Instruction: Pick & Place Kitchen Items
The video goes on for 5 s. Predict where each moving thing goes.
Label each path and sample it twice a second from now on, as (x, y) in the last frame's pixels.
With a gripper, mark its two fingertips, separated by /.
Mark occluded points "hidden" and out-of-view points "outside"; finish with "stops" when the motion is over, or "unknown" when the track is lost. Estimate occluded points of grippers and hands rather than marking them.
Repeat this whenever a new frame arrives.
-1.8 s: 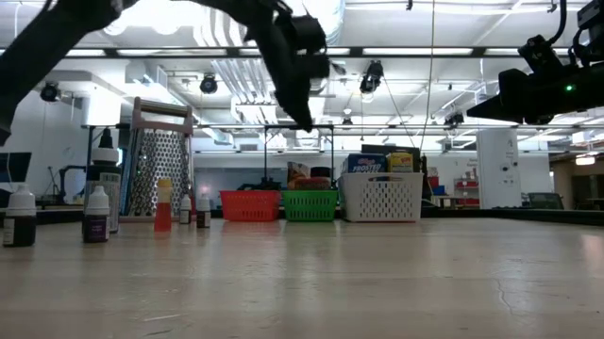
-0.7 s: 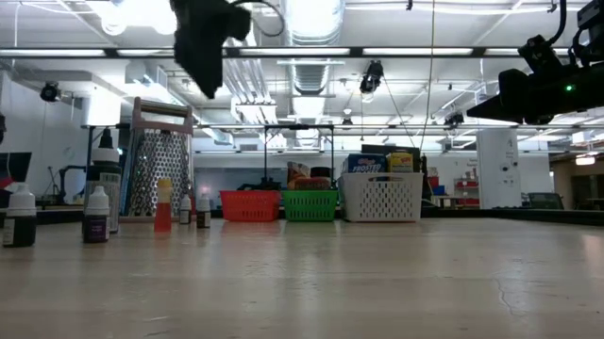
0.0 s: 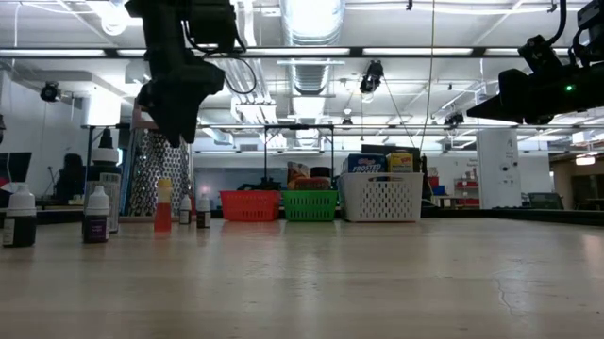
robot's left gripper: (180, 130)/(195, 122) (183, 129)/(193, 122) (190, 133)/(199, 126) (189, 141)/(201, 134) (185, 169)/(205, 163) (186, 192)/(207, 190) (183, 207)/(201, 208) (186, 207)/(200, 209) stops

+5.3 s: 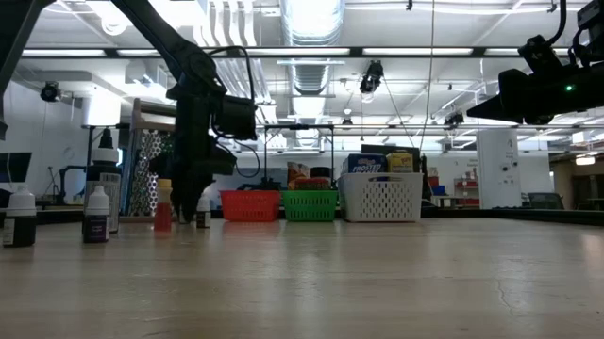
small dark dropper bottle with white cap: (185, 210) (186, 207) (192, 196) (227, 175) (246, 172) (255, 177) hidden hidden hidden hidden hidden
robot's left gripper: (189, 207)/(195, 207) (190, 203)/(196, 203) (198, 199)/(204, 198) (230, 173)/(235, 171) (258, 137)/(262, 135) (259, 153)/(263, 151) (265, 184)/(269, 183) (252, 189)/(256, 189) (244, 193)/(248, 193) (243, 202)/(247, 203) (243, 202)/(247, 203)

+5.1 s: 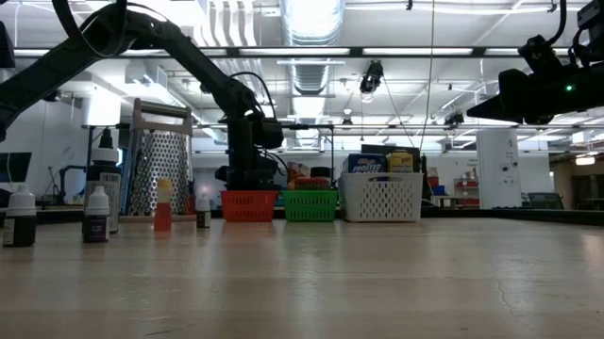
robot's left gripper: (243, 202)/(247, 203) (242, 202)/(247, 203) (241, 202)/(247, 203) (242, 199)/(248, 200) (240, 186)/(246, 187) (234, 159)/(240, 158) (240, 114)/(246, 112) (239, 76)/(243, 71) (217, 85)/(215, 79) (205, 125)/(200, 121) (216, 137)/(216, 131)

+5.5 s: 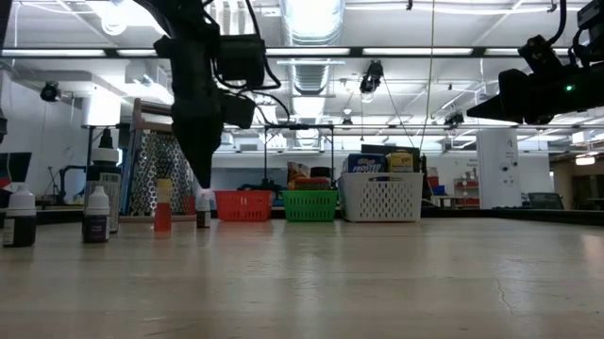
small dark dropper bottle with white cap: (203, 212) (203, 212) (203, 212) (203, 212) (203, 212) (203, 212) (203, 212) (203, 212) (206, 210) (226, 191) (243, 169)
robot's left gripper: (216, 167)/(216, 163) (220, 192)/(220, 191) (218, 211)/(218, 211) (217, 211)/(218, 212) (218, 211)/(218, 212) (219, 210)/(219, 210) (219, 208)/(219, 208) (218, 208)/(218, 208) (220, 206)/(220, 206) (235, 188)/(236, 188) (262, 155)/(265, 153)

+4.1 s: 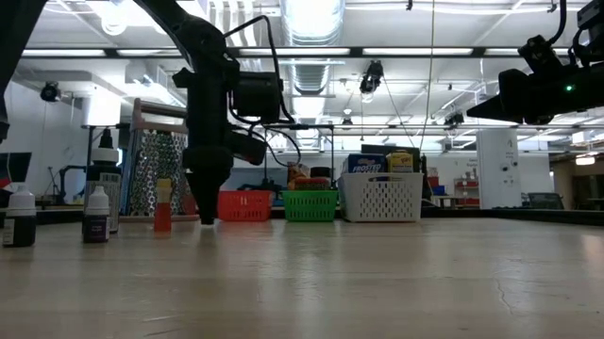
small dark dropper bottle with white cap: (207, 209) (231, 186) (246, 165) (260, 147) (264, 153) (262, 179) hidden hidden hidden hidden hidden
robot's left gripper: (222, 205)/(222, 205) (241, 182)/(243, 181) (265, 149)/(268, 147) (259, 143)/(262, 142) (265, 142)/(268, 142) (261, 174)/(263, 174) (260, 182)/(262, 183) (262, 190)/(264, 191) (260, 195)/(262, 195) stops

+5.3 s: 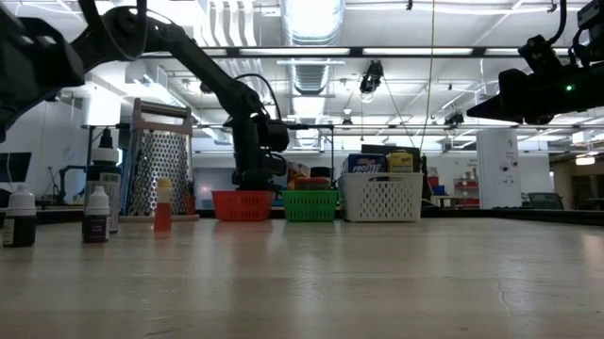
robot's left gripper: (256, 204)/(258, 205) (259, 205)/(261, 205) (259, 204)/(261, 205) (258, 204)/(261, 205) (260, 200)/(264, 201) (262, 193)/(265, 194) (256, 169)/(259, 168) (261, 137)/(265, 134) (245, 102)/(248, 96) (188, 102)/(193, 94) (190, 71)/(185, 59)

